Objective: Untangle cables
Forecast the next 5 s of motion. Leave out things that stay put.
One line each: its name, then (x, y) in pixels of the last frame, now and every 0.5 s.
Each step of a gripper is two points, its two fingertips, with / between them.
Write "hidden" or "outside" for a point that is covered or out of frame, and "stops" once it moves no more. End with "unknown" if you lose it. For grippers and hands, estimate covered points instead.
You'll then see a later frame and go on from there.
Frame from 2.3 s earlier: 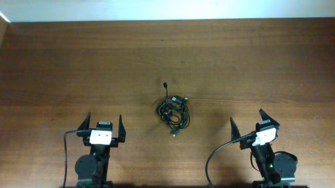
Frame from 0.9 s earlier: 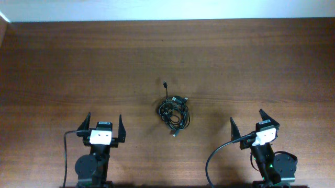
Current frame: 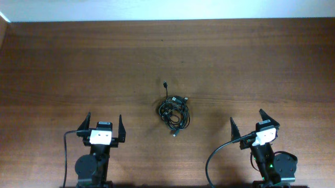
tangled black cable bundle: (174, 112) (174, 112) (174, 112) (174, 112) (174, 112) (174, 112) (174, 112) (174, 110) (179, 62) (182, 66) (185, 70)
robot's left gripper: (89, 114)/(118, 116) (89, 114)/(118, 116) (89, 114)/(118, 116) (89, 114)/(118, 116) (81, 95)/(113, 99) (114, 74)/(138, 80) (156, 98)/(165, 101) (162, 109)/(162, 109) (166, 61)/(166, 61) (169, 66)/(169, 66) (159, 61)/(159, 61)
robot's right gripper: (233, 118)/(260, 110) (233, 118)/(260, 110) (233, 118)/(260, 110) (233, 118)/(260, 110) (243, 113)/(274, 105) (225, 86)/(247, 80) (218, 89)/(238, 87) (218, 89)/(238, 87) (217, 65)/(232, 68) (185, 69)/(199, 73) (201, 74)/(201, 74)

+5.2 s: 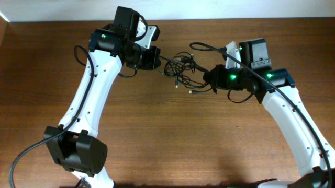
tangled black cable bundle: (186, 72) (190, 68) (195, 64) (183, 71) (147, 90) (147, 90) (147, 90) (152, 81) (173, 63) (180, 66) (197, 79)
robot's left gripper: (156, 62)/(156, 62) (154, 50)/(154, 50) (155, 60)/(155, 60) (139, 59)/(152, 60) (119, 59)/(135, 59) (147, 81)/(155, 81) (152, 89)/(158, 89) (161, 78)/(161, 78) (182, 63)/(182, 63) (183, 63)/(183, 63) (162, 59)/(166, 59)
robot's right gripper: (208, 78)/(209, 78) (221, 71)/(221, 71) (224, 64)/(224, 64) (220, 67)/(220, 67) (215, 67)/(234, 72) (235, 67)/(253, 75) (235, 69)/(253, 76) (227, 66)/(243, 72) (186, 54)/(198, 56) (187, 55)/(187, 56) (216, 72)/(216, 72)

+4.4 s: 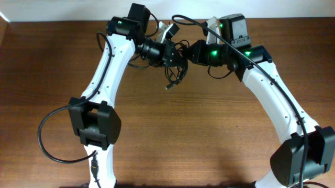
tangled black cable bundle: (176, 64) (194, 76) (198, 88) (195, 94) (191, 86) (197, 62) (193, 55) (180, 61) (176, 61) (181, 58) (172, 59)
robot's left gripper: (184, 63)/(184, 63) (163, 59)/(165, 59) (158, 62)/(166, 61) (200, 87)/(206, 89) (192, 86)/(192, 86) (197, 63)/(197, 63) (186, 50)/(186, 50) (152, 58)/(152, 58) (176, 64)/(176, 64) (180, 57)/(180, 57) (173, 62)/(173, 62)
robot's right gripper: (185, 53)/(186, 54) (217, 72)/(217, 72) (204, 72)/(225, 78) (252, 71)/(271, 84) (243, 70)/(259, 80) (200, 56)/(210, 60) (219, 63)/(222, 65) (239, 68)/(246, 72) (180, 59)/(190, 66) (183, 63)/(190, 68) (199, 51)/(208, 60)

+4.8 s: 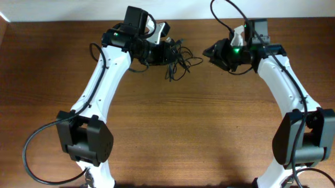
tangled black cable bundle: (179, 59) (161, 59) (142, 59) (153, 67) (159, 77) (158, 87) (163, 97) (164, 96) (177, 80) (177, 70) (176, 57)
robot's left gripper: (174, 59)/(174, 59) (172, 63)/(173, 63) (140, 56)/(140, 56) (150, 66)/(151, 66) (160, 67)/(161, 67) (138, 68)/(149, 68) (160, 92)/(173, 93) (165, 105)/(174, 106) (179, 72)/(179, 72) (179, 63)/(179, 63) (176, 43)/(176, 43)
robot's right gripper: (204, 53)/(210, 59) (185, 65)/(195, 71) (219, 81)/(219, 81) (182, 70)/(192, 71) (168, 80)/(179, 80) (170, 96)/(177, 94) (222, 78)/(234, 84) (222, 78)/(234, 84) (196, 73)/(207, 76) (181, 67)/(190, 71) (177, 68)/(184, 71)

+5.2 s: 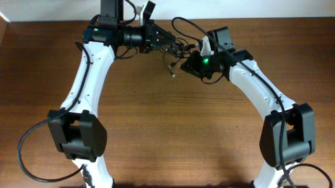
tangled black cable bundle: (177, 51) (166, 52) (161, 57) (159, 59) (138, 80) (173, 98) (170, 110) (163, 114) (166, 111) (179, 95) (186, 83)
robot's left gripper: (174, 38)/(174, 38) (167, 39)/(167, 39) (177, 42)/(177, 42) (161, 38)/(161, 38) (105, 67)/(105, 67) (170, 68)/(174, 70) (150, 78)/(164, 82) (148, 97)/(159, 101) (152, 99)/(157, 101) (177, 73)/(177, 73) (189, 65)/(189, 65)
robot's right gripper: (182, 67)/(185, 69) (176, 53)/(181, 56) (175, 53)/(181, 56) (187, 63)/(187, 63) (218, 75)/(218, 75) (224, 77)/(224, 77) (223, 81)/(228, 84) (223, 82)/(228, 85) (222, 82)/(228, 85) (199, 78)/(204, 80) (191, 68)/(196, 71)

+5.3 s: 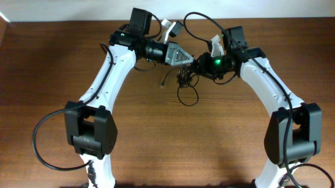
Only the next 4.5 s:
tangled black cable bundle: (185, 78) (188, 77) (192, 93) (196, 97) (196, 96) (197, 90) (199, 68) (184, 64) (146, 56) (153, 61)
robot's left gripper: (192, 58)/(192, 58) (177, 49)/(177, 49) (138, 67)/(153, 67) (174, 60)/(189, 66) (183, 80)/(196, 88) (190, 85)/(190, 85) (187, 55)/(187, 55) (176, 47)/(176, 47) (130, 44)/(130, 44) (139, 49)/(139, 49)
robot's right gripper: (190, 69)/(195, 72) (199, 78)/(199, 78) (237, 88)/(237, 88) (238, 69)/(258, 76) (251, 67)/(271, 75) (244, 68)/(264, 75) (207, 59)/(222, 61) (203, 58)/(204, 58) (248, 65)/(250, 65) (182, 65)/(195, 67)

